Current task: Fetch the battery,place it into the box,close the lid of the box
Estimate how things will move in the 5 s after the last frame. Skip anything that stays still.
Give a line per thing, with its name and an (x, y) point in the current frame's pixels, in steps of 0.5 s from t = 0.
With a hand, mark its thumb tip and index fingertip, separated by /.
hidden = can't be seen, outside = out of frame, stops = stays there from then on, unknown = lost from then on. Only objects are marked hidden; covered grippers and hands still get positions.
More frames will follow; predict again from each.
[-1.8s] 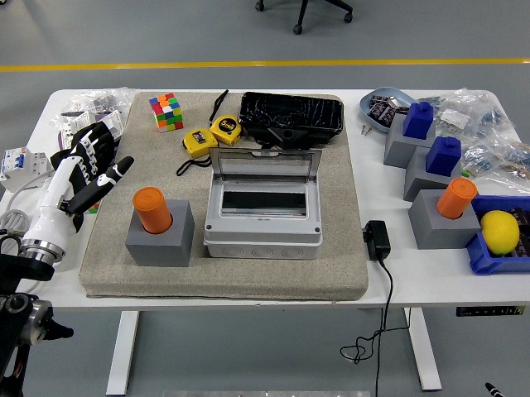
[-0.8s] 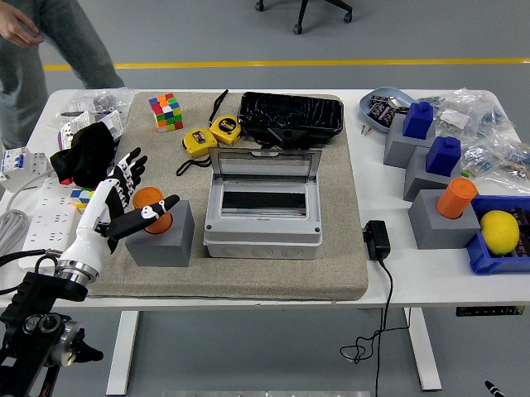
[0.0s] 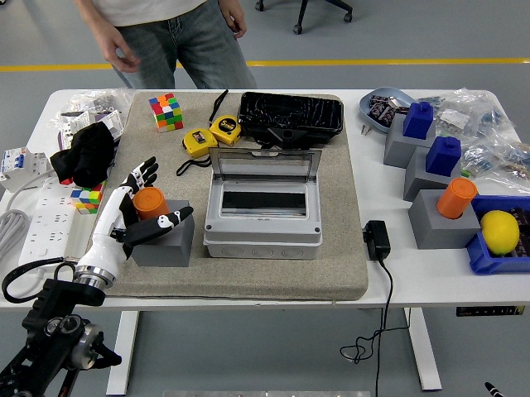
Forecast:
orange cylindrical battery: (153, 210) (153, 210) (157, 212) (157, 211) (149, 216) (142, 218) (140, 205) (161, 177) (230, 192) (280, 210) (286, 198)
gray block with round socket: (161, 233) (161, 233) (163, 234) (162, 234) (157, 240) (151, 243) stops
left robot hand: (191, 209)/(154, 159) (187, 203)/(167, 177) (193, 203)/(174, 184) (197, 208)/(177, 189) (191, 205)/(167, 195) (185, 201)/(157, 196) (184, 184)/(155, 181) (210, 165)/(177, 150) (289, 209)/(258, 162) (340, 240)/(316, 183) (343, 223)/(320, 173)
human hand on the left: (138, 61)/(135, 70) (148, 30)/(146, 38) (181, 46)/(179, 56) (171, 65)/(171, 75) (172, 67)/(171, 77) (171, 67)/(170, 77) (172, 67)/(170, 77) (172, 67)/(171, 77) (172, 65)/(169, 74) (172, 58)/(169, 65) (174, 56)/(170, 62)
human hand on the right: (231, 27)/(237, 36) (320, 66)/(319, 74) (296, 76)/(293, 84) (303, 63)/(304, 69) (298, 66)/(299, 75) (294, 69)/(296, 77) (294, 69)/(296, 78) (294, 67)/(296, 78) (271, 82)/(273, 96) (256, 124)/(256, 145) (255, 146)/(255, 169)

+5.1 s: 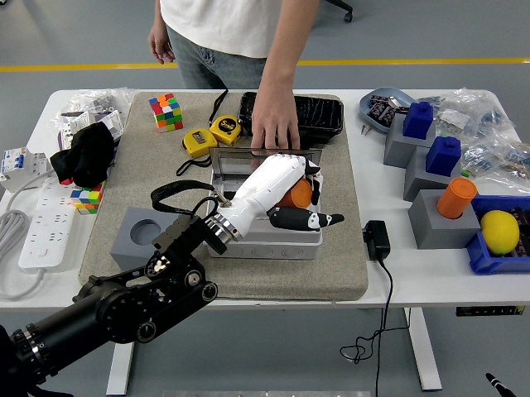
orange cylindrical battery: (285, 194) (274, 191) (274, 194) (272, 194) (271, 199) (270, 208) stops
left robot hand: (342, 218)/(319, 169) (327, 211)/(303, 167) (326, 215)/(305, 170) (330, 215)/(304, 171) (330, 219)/(307, 170) (337, 208)/(321, 154) (342, 195)/(317, 162) (256, 48)/(278, 42) (245, 65)/(235, 49) (269, 129)/(242, 83) (289, 173)/(260, 111)

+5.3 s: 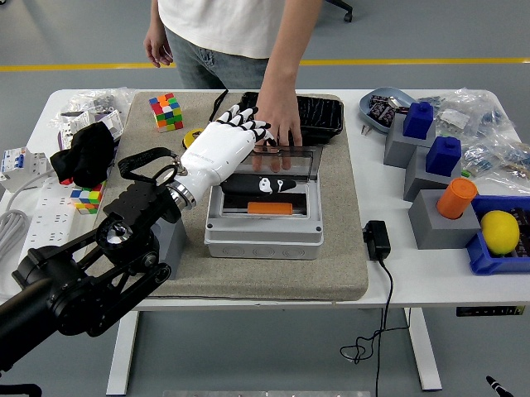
transparent hinged box lid: (267, 163) (265, 196) stops
left robot hand: (295, 184)/(269, 125) (301, 232)/(279, 186) (307, 215)/(282, 167) (223, 117)/(220, 106) (68, 64)/(59, 49) (24, 102)/(24, 96) (14, 103)/(38, 108) (19, 105)/(43, 111) (23, 108)/(44, 114) stops
human hand on the left: (171, 57)/(168, 65) (171, 58)/(167, 65) (181, 50)/(178, 57) outside outside outside outside outside outside outside outside
human hand on the right: (258, 145)/(257, 170) (256, 144)/(256, 168) (257, 142)/(256, 165) (208, 116)/(221, 142) (41, 50)/(50, 60) outside outside outside outside outside outside

